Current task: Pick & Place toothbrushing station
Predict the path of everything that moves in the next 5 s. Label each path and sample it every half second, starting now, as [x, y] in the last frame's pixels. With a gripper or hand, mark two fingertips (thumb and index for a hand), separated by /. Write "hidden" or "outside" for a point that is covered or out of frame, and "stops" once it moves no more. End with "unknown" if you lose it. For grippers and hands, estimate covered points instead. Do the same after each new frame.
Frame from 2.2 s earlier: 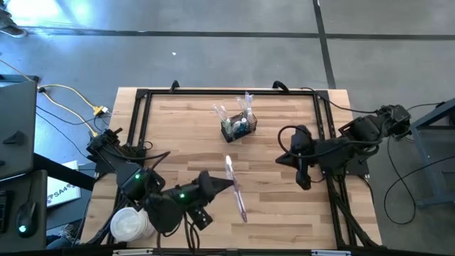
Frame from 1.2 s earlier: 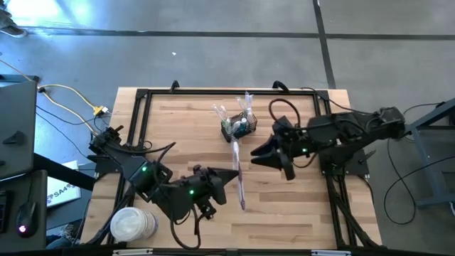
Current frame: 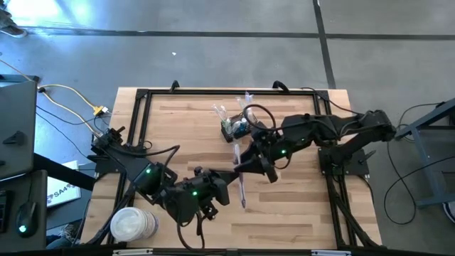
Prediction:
plastic-wrapped purple toothbrush: [240, 175] [240, 173] [240, 173] [240, 164] [243, 151] [244, 149] [244, 149] [244, 149] [246, 148] [244, 142] [243, 135]
robot's left gripper: [239, 173]/[239, 173] [240, 174]/[240, 174] [240, 176]/[239, 176] [236, 165]/[233, 168] [231, 155]/[228, 162] [246, 146]/[246, 154] [249, 147]/[248, 155] [249, 145]/[249, 152] [249, 147]/[249, 149] stops
robot's right gripper: [236, 169]/[235, 163] [236, 168]/[236, 168] [236, 168]/[236, 168] [238, 160]/[238, 160] [241, 152]/[241, 152] [241, 149]/[241, 148] [241, 146]/[241, 146] [241, 146]/[241, 145] [242, 151]/[242, 146] [263, 156]/[262, 138] [286, 171]/[282, 155]

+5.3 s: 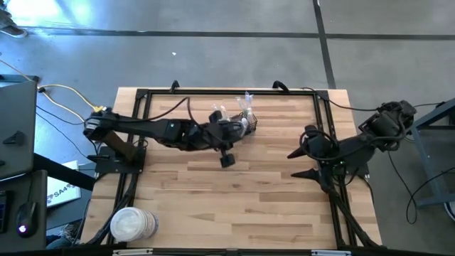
plastic-wrapped purple toothbrush: [242, 132] [234, 122] [229, 117] [227, 119] [227, 121] [229, 124] stops
robot's left gripper: [243, 136]/[244, 137] [236, 121]/[237, 122] [233, 115]/[234, 116] [231, 121]/[232, 121] [230, 124]/[230, 125] [232, 129]/[233, 130] [232, 129]/[232, 131] [231, 129]/[232, 130] [231, 127]/[234, 133] [229, 126]/[232, 133] [220, 124]/[223, 132]
robot's right gripper: [292, 175]/[288, 159] [289, 164]/[288, 148] [287, 153]/[287, 138] [286, 152]/[286, 136] [286, 151]/[286, 135] stops

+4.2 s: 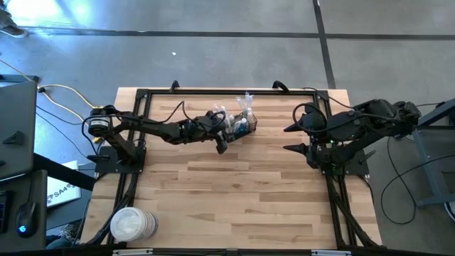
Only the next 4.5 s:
human hand: outside outside [6, 229]/[19, 215] [11, 219]/[25, 209] [16, 210]/[30, 204] stops
robot's left gripper: [231, 125]/[234, 133] [225, 124]/[229, 132] [211, 129]/[214, 137] [188, 137]/[189, 144] [180, 142]/[179, 144] [183, 144]/[183, 144] [180, 144]/[180, 145] [180, 145]/[180, 146] [179, 135]/[179, 136] [179, 136]/[179, 137]
robot's right gripper: [284, 147]/[284, 132] [284, 149]/[284, 134] [286, 148]/[287, 133] [303, 139]/[303, 138] [315, 131]/[315, 131] [291, 146]/[291, 146] [285, 146]/[285, 146] stops

